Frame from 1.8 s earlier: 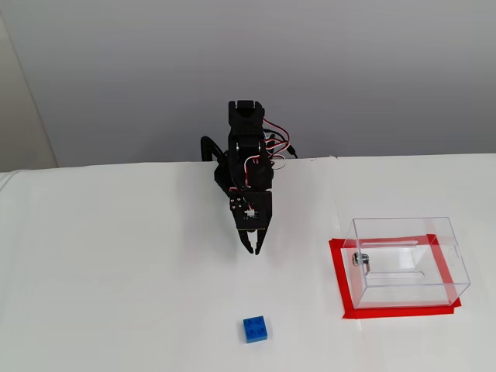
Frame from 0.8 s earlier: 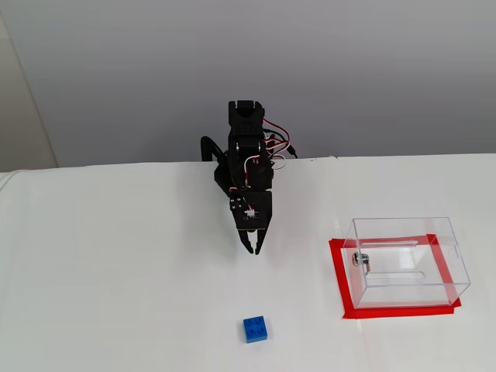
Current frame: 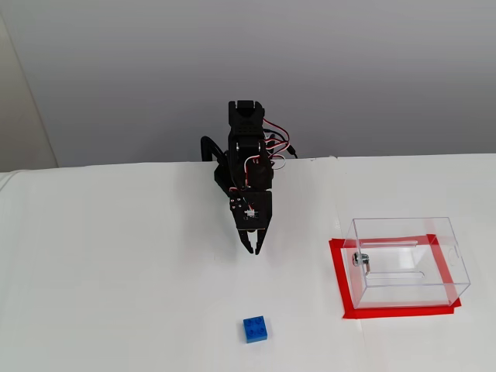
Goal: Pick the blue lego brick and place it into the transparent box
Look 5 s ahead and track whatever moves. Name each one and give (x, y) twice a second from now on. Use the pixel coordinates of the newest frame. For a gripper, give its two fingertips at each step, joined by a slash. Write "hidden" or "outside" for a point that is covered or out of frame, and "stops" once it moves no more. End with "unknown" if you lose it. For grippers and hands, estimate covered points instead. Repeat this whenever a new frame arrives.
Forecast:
black robot gripper: (252, 253)/(257, 253) (252, 253)/(257, 253) (252, 253)/(257, 253) (252, 253)/(257, 253) (252, 253)/(257, 253) (252, 253)/(257, 253) (252, 253)/(257, 253) (261, 251)/(267, 252) (258, 254)/(268, 254) (236, 263)/(259, 263) (217, 271)/(251, 271)

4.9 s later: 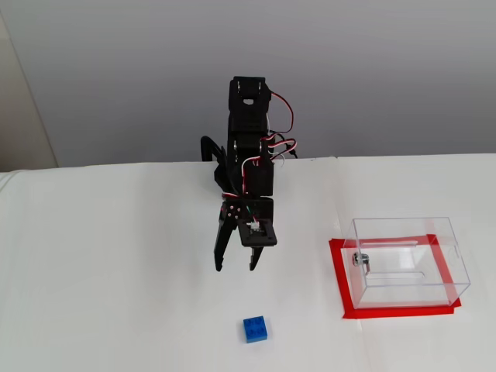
blue lego brick: (255, 329) (255, 329) (255, 329) (255, 329) (255, 329) (255, 329) (255, 329) (255, 329) (258, 329) (261, 328) (269, 311)
black robot gripper: (219, 270)/(252, 270) (213, 280)/(249, 280) (209, 298)/(249, 297) (218, 310)/(260, 308) (220, 320)/(261, 317) (229, 329)/(270, 325) (226, 331)/(267, 329) (227, 332)/(267, 330) (244, 334)/(267, 331) (247, 333)/(271, 330) (255, 316)/(280, 312)

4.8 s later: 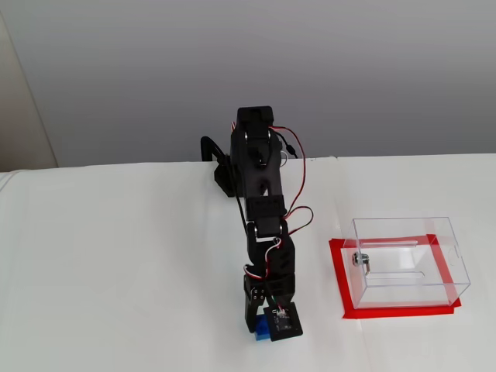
blue lego brick: (265, 327) (276, 286) (286, 245) (331, 223) (378, 204) (404, 210) (414, 218) (388, 282) (374, 288) stops
black robot gripper: (252, 332)/(276, 328) (261, 292)/(287, 288) (270, 253)/(298, 247) (317, 234)/(341, 221) (367, 217)/(386, 198) (396, 224)/(411, 203) (406, 230)/(421, 210) (394, 239)/(422, 211) (394, 239)/(422, 211) (410, 219)/(419, 210) (378, 209)/(385, 206)

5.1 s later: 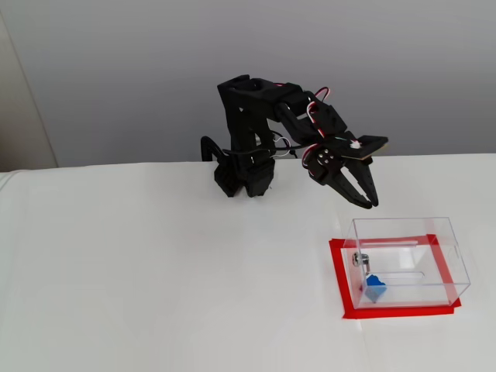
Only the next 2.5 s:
black robot gripper: (370, 208)/(377, 205) (315, 202)/(322, 202) (274, 220)/(280, 220) (258, 245)/(264, 246) (255, 254)/(260, 255) (248, 253)/(253, 255)

